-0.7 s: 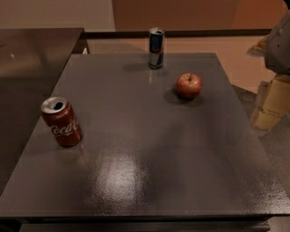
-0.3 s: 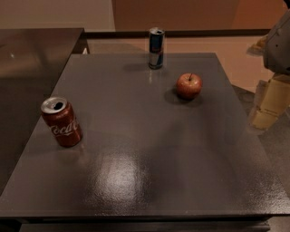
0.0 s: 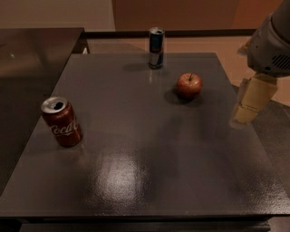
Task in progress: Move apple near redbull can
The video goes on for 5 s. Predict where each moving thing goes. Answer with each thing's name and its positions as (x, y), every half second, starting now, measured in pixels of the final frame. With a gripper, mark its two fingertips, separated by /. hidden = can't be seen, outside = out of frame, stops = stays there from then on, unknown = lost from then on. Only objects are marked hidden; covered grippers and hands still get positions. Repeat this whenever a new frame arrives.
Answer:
red apple: (189, 86) (189, 86) (189, 86) (189, 86) (189, 86) (190, 84) (192, 82) (188, 73) (183, 66) (178, 62) (175, 61)
robot gripper: (236, 126)/(238, 52) (213, 115)/(228, 56) (200, 109)/(217, 62) (191, 105)/(205, 69) (183, 101)/(194, 75) (183, 96)/(189, 79) (184, 92)/(188, 78) (180, 83)/(184, 70) (175, 76)/(179, 64) (171, 72)/(175, 60) (168, 70)/(172, 58)

